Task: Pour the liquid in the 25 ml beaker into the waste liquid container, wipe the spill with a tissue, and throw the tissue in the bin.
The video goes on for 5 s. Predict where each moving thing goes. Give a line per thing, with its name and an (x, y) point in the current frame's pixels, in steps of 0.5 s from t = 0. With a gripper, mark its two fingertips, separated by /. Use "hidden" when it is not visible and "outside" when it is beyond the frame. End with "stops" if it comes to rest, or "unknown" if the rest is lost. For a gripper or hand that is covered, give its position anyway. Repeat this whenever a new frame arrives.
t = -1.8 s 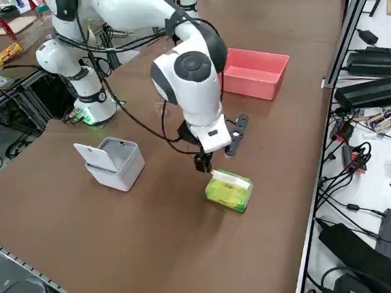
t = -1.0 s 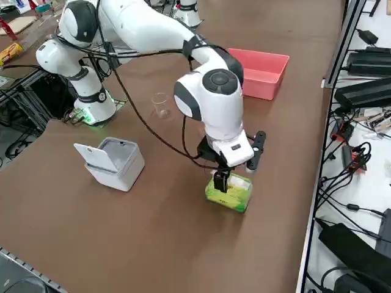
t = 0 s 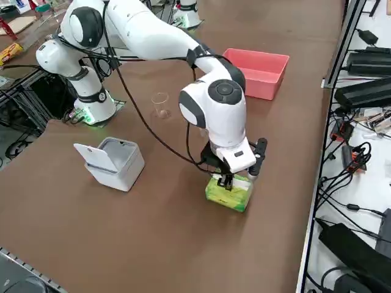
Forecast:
white tissue: (232, 181) (230, 174) (228, 168) (226, 161) (230, 137) (233, 113) (237, 93) (239, 85) (242, 81) (244, 79) (246, 80)
gripper: (229, 186)/(230, 185) (231, 185)/(231, 184) (231, 173)/(231, 172) (223, 150)/(223, 150) (221, 130)/(221, 130) (227, 97)/(228, 97) (238, 73)/(238, 73) (241, 69)/(241, 69) (243, 66)/(243, 65) (245, 64)/(245, 63) (247, 69)/(247, 68)

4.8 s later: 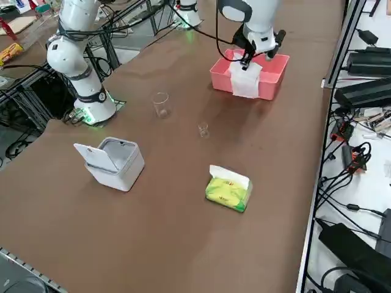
white tissue: (246, 78) (246, 82) (246, 86) (247, 90) (246, 92) (246, 94) (247, 97) stops
gripper: (245, 67)/(246, 66) (248, 72)/(249, 71) (247, 77)/(247, 76) (247, 83)/(247, 82) (246, 88)/(247, 83) (245, 90)/(246, 81) (247, 98)/(247, 91) (248, 100)/(248, 97) stops

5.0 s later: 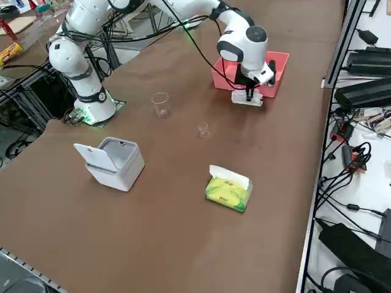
gripper: (248, 99)/(249, 98) (248, 98)/(248, 98) (244, 98)/(244, 97) (240, 97)/(240, 97) (239, 97)/(239, 97) (241, 101)/(241, 100) (244, 104)/(244, 103) (247, 107)/(247, 105) (248, 109)/(248, 106) (250, 108)/(250, 105) (252, 109)/(253, 105)

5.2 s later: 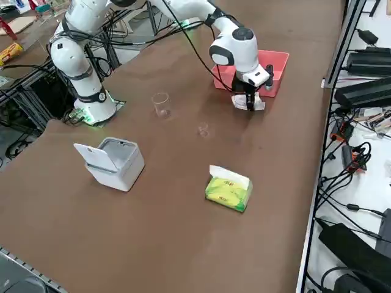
white tissue: (248, 102) (248, 101) (248, 101) (250, 100) (250, 95) (248, 89) (246, 83) (229, 79) (209, 76) (186, 77) (157, 91)
gripper: (253, 111)/(253, 107) (254, 109)/(254, 107) (254, 107)/(255, 106) (257, 105)/(257, 104) (257, 102)/(257, 101) (255, 93)/(255, 93) (250, 82)/(250, 81) (238, 64)/(238, 63) (214, 65)/(214, 65) (184, 74)/(185, 73) (157, 88)/(157, 87)

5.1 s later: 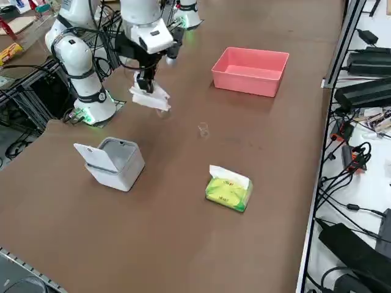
white tissue: (150, 95) (139, 106) (128, 118) (118, 128) (113, 133) (107, 138) (112, 149) (119, 159) stops
gripper: (151, 91)/(152, 90) (133, 104)/(134, 103) (124, 115)/(125, 114) (117, 123)/(117, 122) (110, 129)/(111, 128) (104, 133)/(104, 131) (104, 134)/(105, 131) (103, 137)/(107, 128) (106, 138)/(111, 125) (129, 133)/(133, 111) (166, 120)/(168, 101)

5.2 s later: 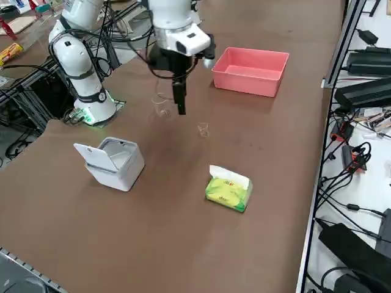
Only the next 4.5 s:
gripper: (182, 113)/(184, 94) (203, 94)/(206, 78) (211, 74)/(217, 60) (212, 58)/(219, 46) (211, 49)/(218, 37) (204, 31)/(212, 20) (185, 14)/(197, 2) (184, 36)/(200, 23) (181, 38)/(198, 26) (181, 34)/(198, 22)

